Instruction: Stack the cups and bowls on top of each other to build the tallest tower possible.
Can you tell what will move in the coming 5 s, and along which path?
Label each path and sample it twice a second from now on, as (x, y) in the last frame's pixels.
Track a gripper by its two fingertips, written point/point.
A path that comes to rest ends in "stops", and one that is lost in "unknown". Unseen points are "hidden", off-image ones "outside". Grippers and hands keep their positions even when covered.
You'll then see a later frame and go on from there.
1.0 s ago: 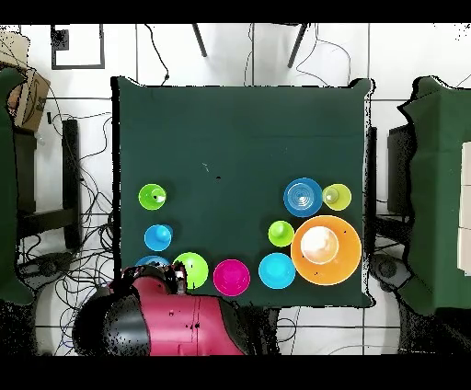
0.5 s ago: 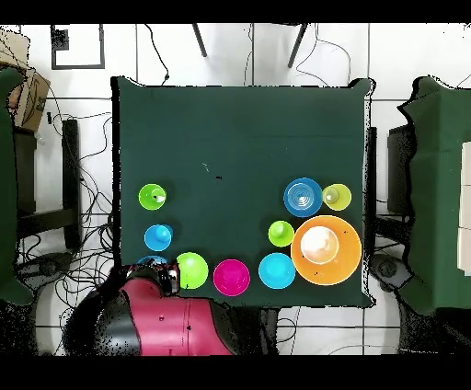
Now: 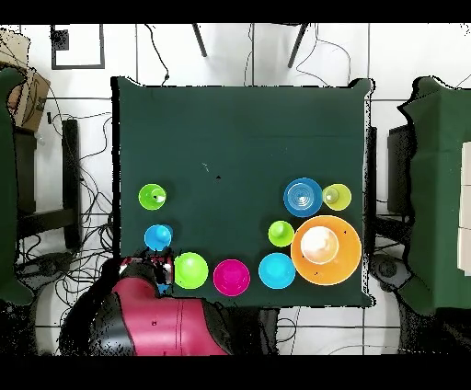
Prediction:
gripper: (149, 244)/(167, 243) (144, 241)/(162, 240) (149, 238)/(166, 237) (154, 238)/(171, 237) (157, 243)/(173, 242) (162, 248)/(177, 247) (169, 248)/(184, 247) (178, 249)/(191, 246) (183, 249)/(196, 247) (187, 252)/(200, 250) (187, 258)/(200, 255)

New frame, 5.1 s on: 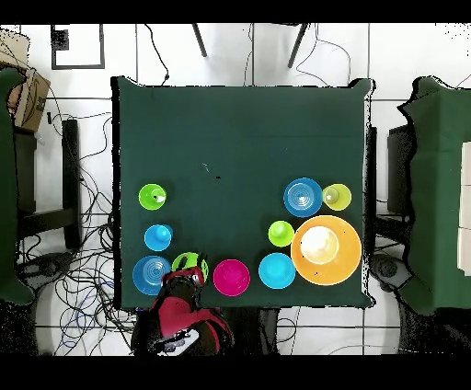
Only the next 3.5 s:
gripper: (188, 257)/(200, 254) (184, 263)/(196, 259) (182, 264)/(195, 260) (180, 264)/(192, 260) (177, 263)/(189, 259) (177, 266)/(189, 262) (176, 269)/(188, 265) (165, 262)/(177, 258)

